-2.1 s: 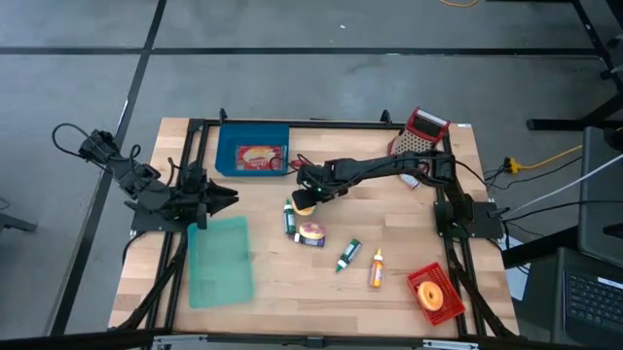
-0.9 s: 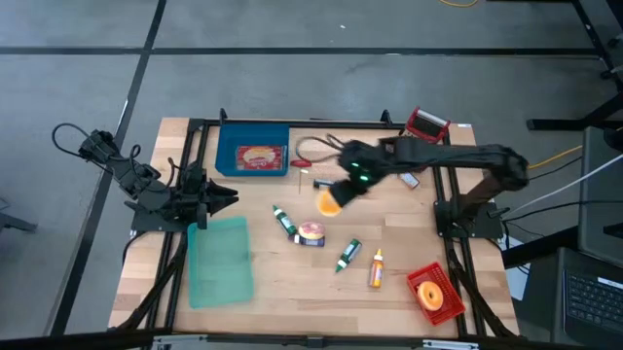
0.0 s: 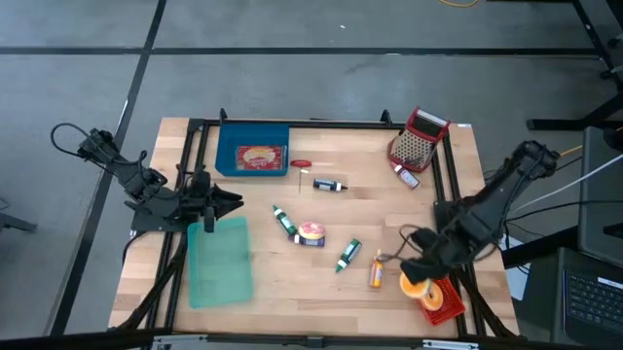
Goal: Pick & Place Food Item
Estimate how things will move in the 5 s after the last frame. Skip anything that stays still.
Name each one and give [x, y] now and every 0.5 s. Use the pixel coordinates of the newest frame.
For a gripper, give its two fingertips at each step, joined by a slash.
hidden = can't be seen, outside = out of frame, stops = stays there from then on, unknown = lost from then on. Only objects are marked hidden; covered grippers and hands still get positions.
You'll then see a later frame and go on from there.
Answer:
orange glazed donut: [415, 284] [428, 296] [430, 289] [428, 290] [425, 292] stops
robot's right gripper: [424, 278]/[424, 278] [436, 290]/[436, 290] [440, 279]/[440, 279] [437, 286]/[437, 286] [432, 286]/[434, 284] [434, 280]/[447, 274] [375, 228]/[383, 223] [323, 236]/[327, 228] [313, 235]/[317, 227] [310, 237]/[314, 229] [311, 237]/[314, 232]

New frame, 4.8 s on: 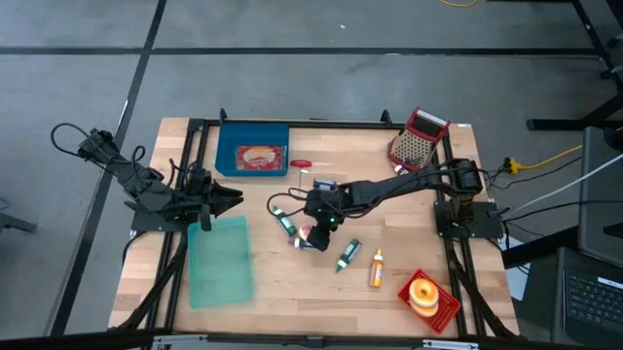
pink frosted donut: [311, 231] [311, 231] [310, 221] hidden hidden hidden hidden [424, 289] stops
robot's right gripper: [311, 239]/[315, 232] [312, 231]/[312, 230] [312, 221]/[312, 221] [369, 228]/[369, 228] [417, 277]/[417, 277] [425, 299]/[425, 299] [426, 294]/[426, 294] [425, 292]/[425, 292] [424, 292]/[424, 292] [421, 296]/[421, 296] [420, 298]/[424, 296]

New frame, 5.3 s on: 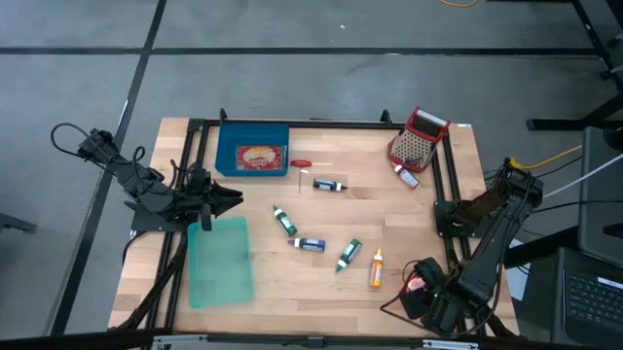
green squeeze bottle: [285, 221] [285, 221] [285, 221] [285, 221] [285, 221] [285, 221] [285, 221] [285, 221] [285, 220] [296, 200] [269, 181]
robot's left gripper: [243, 194]/[243, 199] [242, 191]/[243, 195] [224, 160]/[222, 165] [246, 171]/[248, 179] [264, 196]/[263, 207] [275, 204]/[272, 213] [281, 205]/[274, 215] [282, 209]/[274, 218] [279, 212]/[274, 218] [289, 197]/[287, 203] [278, 176]/[279, 183]
robot's right gripper: [422, 299]/[431, 296] [400, 266]/[410, 263] [370, 206]/[378, 203] [352, 191]/[360, 187] [350, 185]/[358, 181] [348, 189]/[355, 183] [346, 191]/[352, 184] stops

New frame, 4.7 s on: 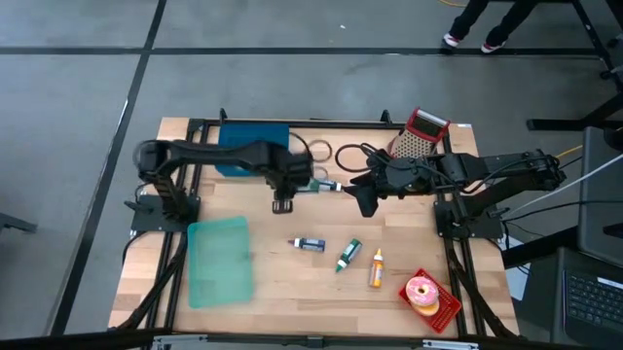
green squeeze bottle: [303, 187] [247, 177] [228, 218] [219, 237] stops
robot's left gripper: [290, 188]/[290, 195] [239, 187]/[242, 193] [208, 234]/[210, 241] [206, 239]/[208, 245] [206, 235]/[210, 246] [242, 214]/[248, 223] [291, 213]/[294, 223] [293, 221]/[293, 233] [295, 227]/[294, 238] [300, 223]/[300, 235] [301, 223]/[300, 234]
robot's right gripper: [345, 189]/[350, 181] [344, 186]/[350, 178] [344, 184]/[350, 176] [344, 184]/[350, 177] [344, 184]/[350, 177] [344, 184]/[350, 177] [343, 184]/[349, 176] [343, 183]/[349, 176] [340, 177]/[346, 170] [422, 156]/[416, 150] [419, 163]/[419, 153]

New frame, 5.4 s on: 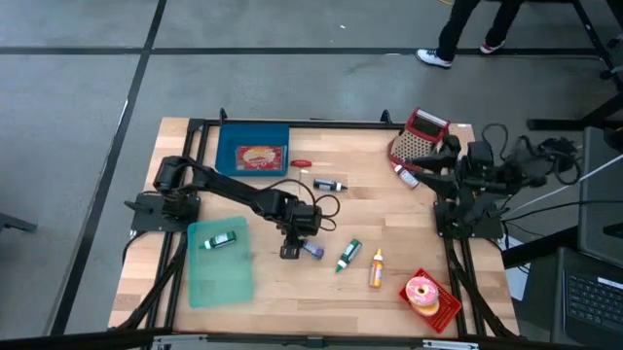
dark blue squeeze bottle: [310, 247] [308, 248] [308, 249] [309, 248] [319, 234] [311, 220] [267, 220] [232, 237] [214, 252] stops
robot's left gripper: [303, 233]/[301, 245] [303, 234]/[298, 245] [314, 234]/[305, 241] [311, 234]/[301, 241] [305, 239]/[301, 245] [316, 212]/[318, 218] [258, 211]/[261, 217] [216, 253]/[220, 259] [205, 259]/[209, 265] [199, 251]/[207, 263] [245, 218]/[252, 229]
robot's right gripper: [414, 174]/[413, 162] [437, 176]/[432, 163] [437, 177]/[432, 164] [437, 178]/[432, 166] [437, 178]/[432, 166] [436, 182]/[431, 169] stops

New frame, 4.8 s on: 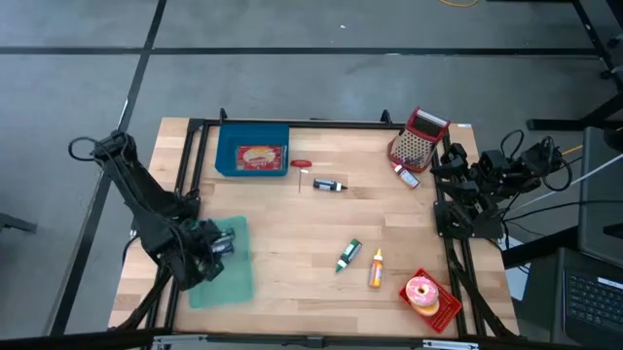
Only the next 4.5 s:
black squeeze bottle: [329, 185] [329, 185] [329, 185] [329, 185] [329, 185] [330, 184] [332, 183] [335, 176] [319, 164] [282, 168]
robot's left gripper: [214, 243]/[222, 256] [282, 183]/[287, 196] [328, 166]/[328, 178] [339, 178]/[338, 189] [340, 182]/[338, 193] [339, 182]/[337, 192] [337, 185]/[336, 194] [350, 177]/[350, 185] [340, 154]/[342, 163] [274, 185]/[277, 195]

